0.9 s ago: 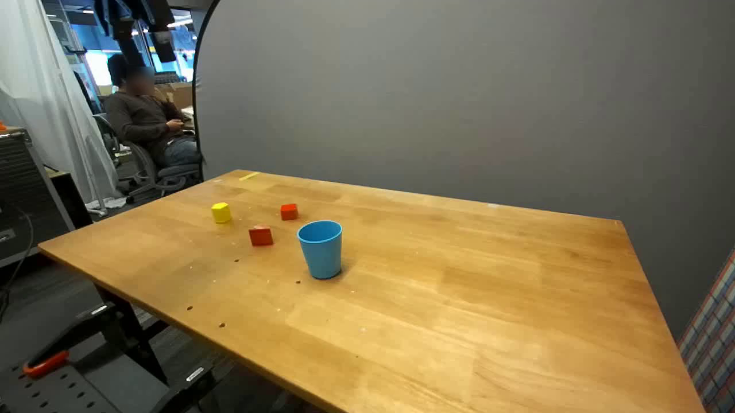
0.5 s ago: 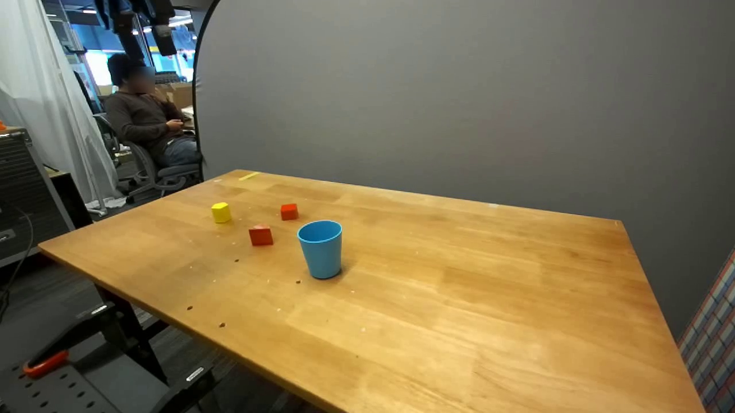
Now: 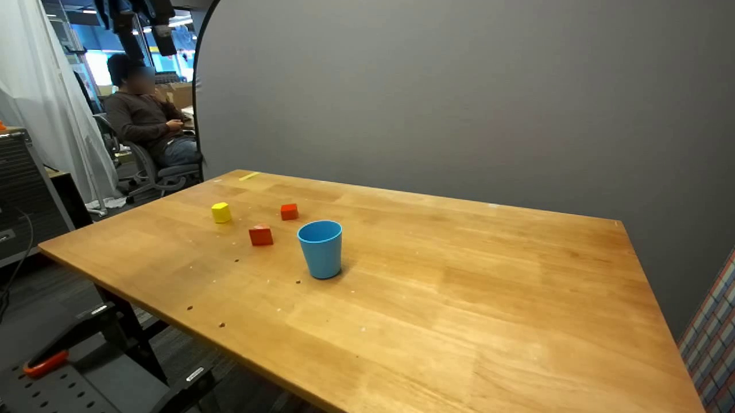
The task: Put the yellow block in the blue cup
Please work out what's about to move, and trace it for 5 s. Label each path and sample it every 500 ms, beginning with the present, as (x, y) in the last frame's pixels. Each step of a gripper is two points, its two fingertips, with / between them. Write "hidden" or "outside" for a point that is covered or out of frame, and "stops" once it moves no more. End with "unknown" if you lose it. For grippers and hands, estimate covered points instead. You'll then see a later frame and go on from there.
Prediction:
yellow block: (220, 212) (220, 212) (220, 212) (220, 212) (220, 212) (220, 212) (226, 207) (239, 194) (253, 182) (267, 174) (289, 185)
gripper: (171, 54)/(140, 59) (187, 94)/(155, 98) (216, 146)/(184, 145) (247, 182)/(218, 177) (238, 208)/(212, 200) (234, 213)/(213, 205) (233, 217)/(216, 209) (227, 220)/(219, 216) (253, 198)/(248, 196) (264, 178)/(265, 174) (283, 198)/(290, 189)

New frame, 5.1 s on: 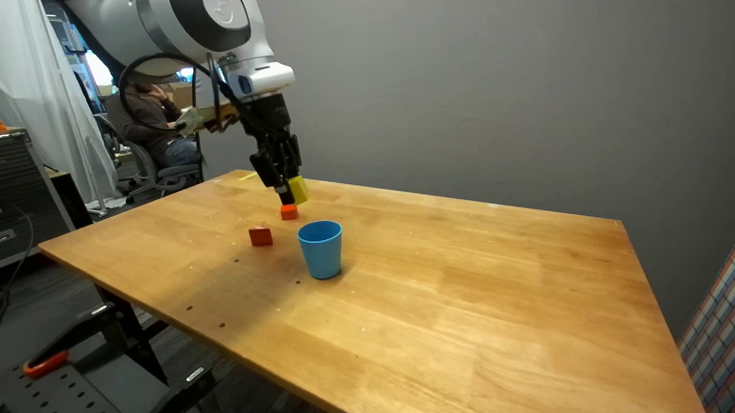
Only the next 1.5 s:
yellow block: (295, 190) (312, 223) hidden hidden
gripper: (289, 203)/(297, 193) (300, 210)/(311, 198) (285, 199)/(299, 180) (223, 149)/(227, 141)

